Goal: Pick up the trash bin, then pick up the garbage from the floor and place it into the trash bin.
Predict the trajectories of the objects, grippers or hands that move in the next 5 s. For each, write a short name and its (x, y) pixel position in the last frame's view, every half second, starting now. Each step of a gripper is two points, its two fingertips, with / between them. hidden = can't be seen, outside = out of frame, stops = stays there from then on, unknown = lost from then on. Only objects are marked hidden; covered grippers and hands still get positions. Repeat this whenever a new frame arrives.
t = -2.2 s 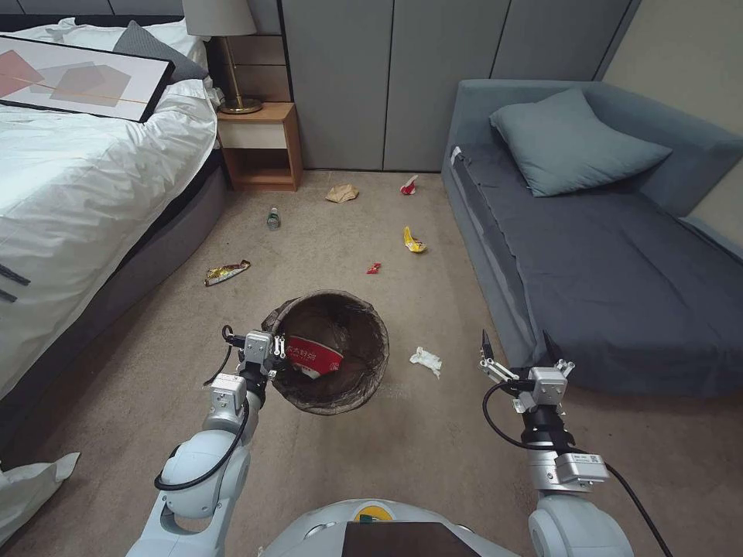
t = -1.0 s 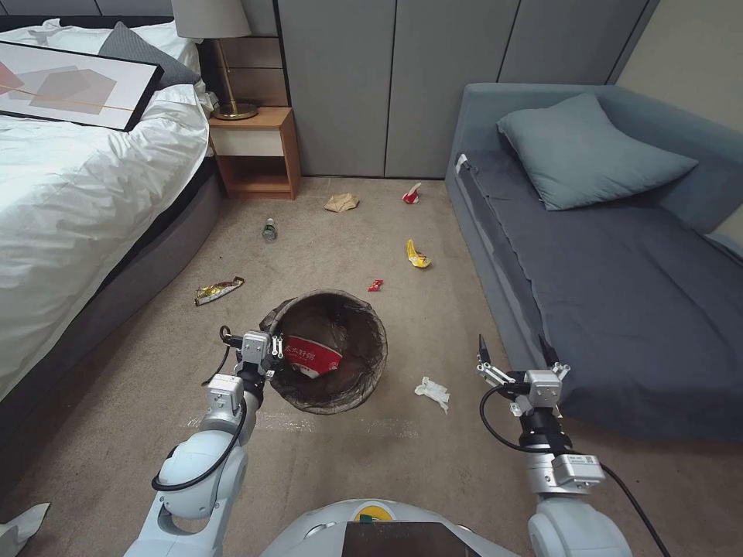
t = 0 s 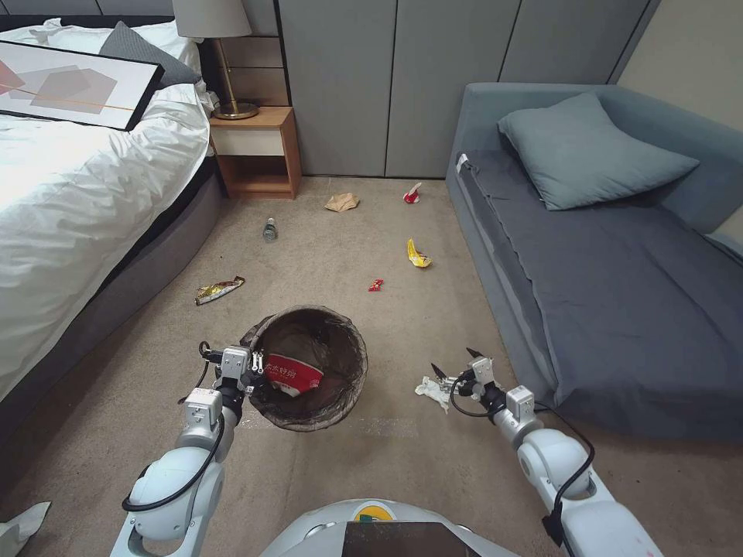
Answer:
robot's right gripper: (466, 351)/(433, 366) (469, 368)/(439, 382) (444, 366)/(416, 380) (437, 378)/(410, 394) (439, 388)/(412, 403) (447, 389)/(419, 404) (446, 386)/(419, 401) (444, 386)/(417, 401) (443, 390)/(417, 404) (436, 396)/(419, 406) (432, 398)/(423, 403)

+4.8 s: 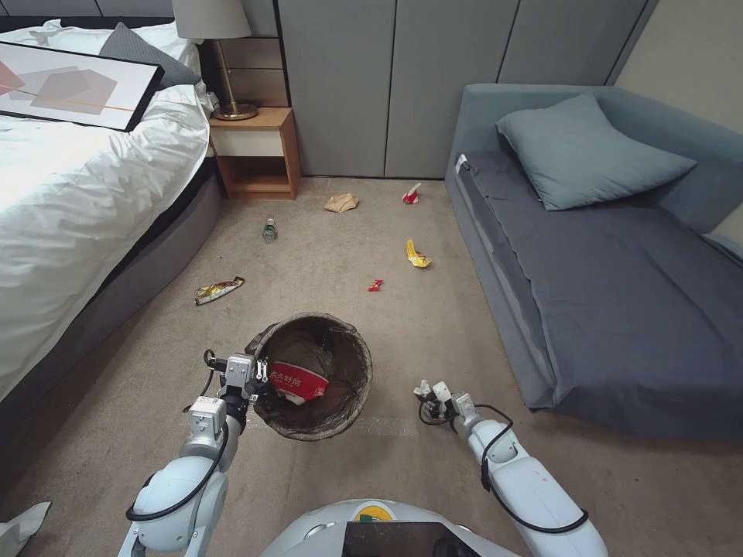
crumpled white tissue: (430, 392) (433, 390) (442, 381) (450, 340) (426, 302) (370, 306) (333, 346) (329, 348) (330, 378) stops
robot's left gripper: (268, 342)/(270, 342) (270, 340)/(271, 340) (271, 339)/(272, 339) (273, 336)/(275, 336) (276, 336)/(277, 336) (281, 335)/(282, 335) (281, 338)/(283, 338) (284, 337)/(285, 337) (284, 336)/(286, 336) (284, 335)/(285, 335) (279, 332)/(280, 333)
robot's right gripper: (434, 397)/(422, 405) (430, 400)/(426, 402) (435, 389)/(435, 389) (444, 335)/(443, 336) (420, 298)/(419, 298) (362, 310)/(362, 310) (329, 348)/(329, 348) (329, 343)/(317, 360) (339, 331)/(311, 371) (377, 289)/(340, 322) (478, 290)/(431, 301)

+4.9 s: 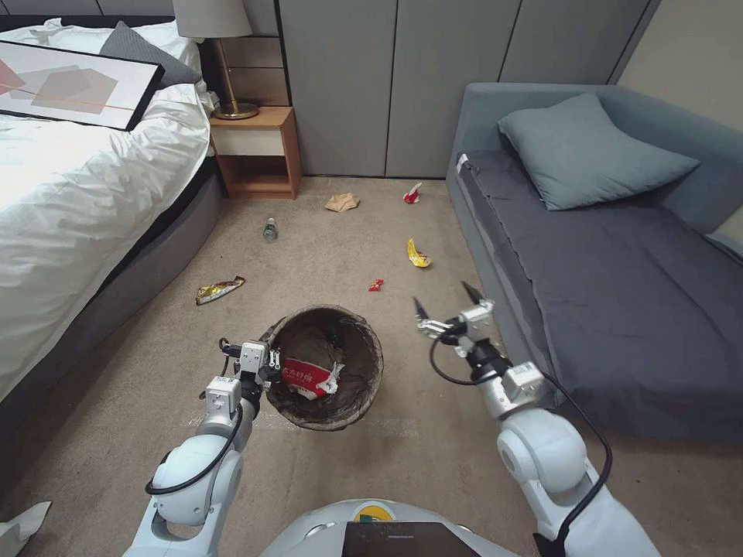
yellow snack bag: (418, 255) (418, 255) (418, 256) (419, 267) (423, 277) (425, 288) (428, 299) (432, 311) (436, 327) (439, 343) (443, 360)
robot's right gripper: (460, 283)/(414, 298) (516, 335)/(463, 339) (523, 344)/(469, 347) (523, 344)/(469, 346) (521, 345)/(468, 347) stops

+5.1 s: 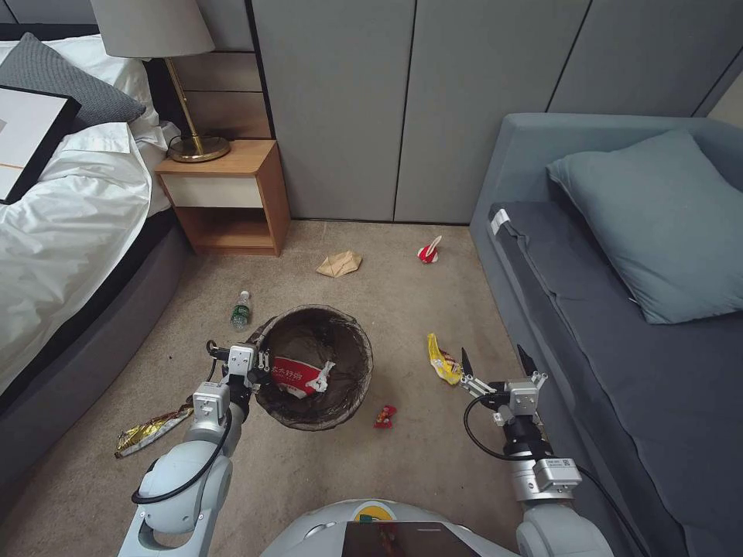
trash bin with dark liner: (312, 367) (312, 366) (311, 367) (307, 370) (302, 370) (304, 373) (304, 375) stops
crumpled white tissue: (319, 379) (320, 378) (319, 381) (316, 385) (310, 386) (311, 389) stops
yellow snack bag: (443, 363) (447, 381) (448, 382) (448, 382) (448, 382) (448, 382) (448, 382) (448, 382) (447, 381) (446, 376) (442, 373)
robot's left gripper: (269, 334)/(270, 334) (269, 333)/(270, 333) (269, 332)/(270, 333) (264, 336)/(265, 336) (255, 339)/(257, 339) (255, 341)/(257, 341) (256, 341)/(257, 341) (256, 342)/(257, 342) (255, 344)/(256, 344) stops
robot's right gripper: (516, 348)/(464, 350) (516, 348)/(463, 351) (490, 341)/(446, 355) (464, 342)/(429, 367) (465, 367)/(436, 389) (472, 372)/(441, 387) (468, 381)/(438, 393) (465, 379)/(435, 390) (464, 385)/(435, 394) (460, 386)/(434, 394) (451, 387)/(442, 390)

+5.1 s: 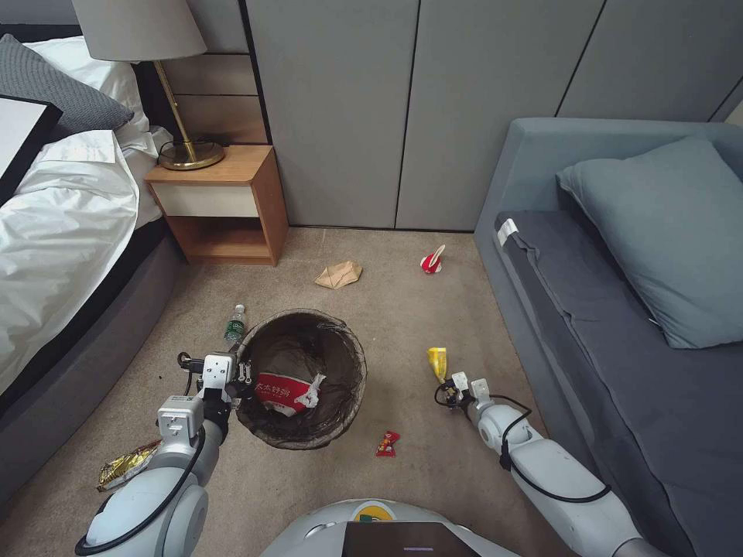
yellow snack bag: (441, 372) (446, 345) (430, 288) (381, 303) (332, 318) (298, 342) (318, 382) stops
robot's right gripper: (450, 388)/(443, 389) (452, 360)/(452, 360) (434, 304)/(434, 304) (364, 296)/(364, 296) (317, 335)/(317, 335) (310, 360)/(308, 363) (321, 346)/(300, 373) (352, 311)/(318, 348) (410, 273)/(371, 305) (430, 290)/(395, 318) (426, 341)/(401, 373)

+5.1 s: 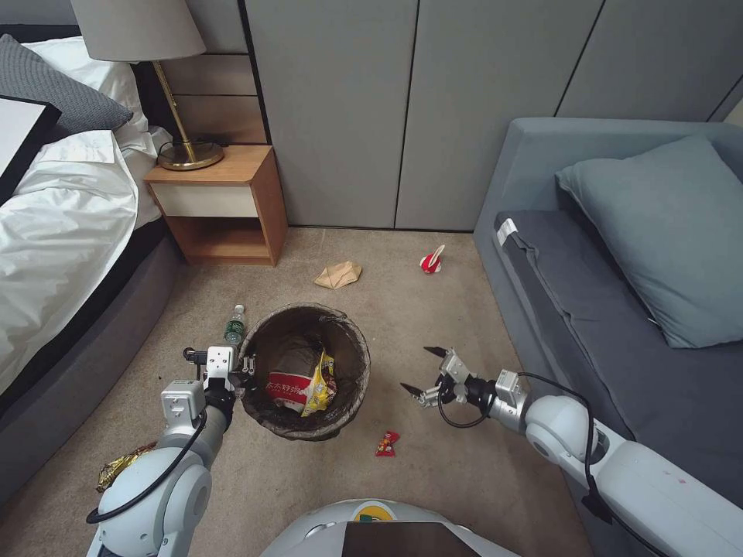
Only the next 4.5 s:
robot's right gripper: (425, 350)/(403, 385) (425, 377)/(407, 412) (419, 395)/(402, 433) (403, 399)/(389, 439) (398, 408)/(387, 449) (399, 414)/(389, 456) (395, 414)/(386, 455) (388, 416)/(380, 458) (389, 421)/(382, 463) (392, 426)/(385, 467)

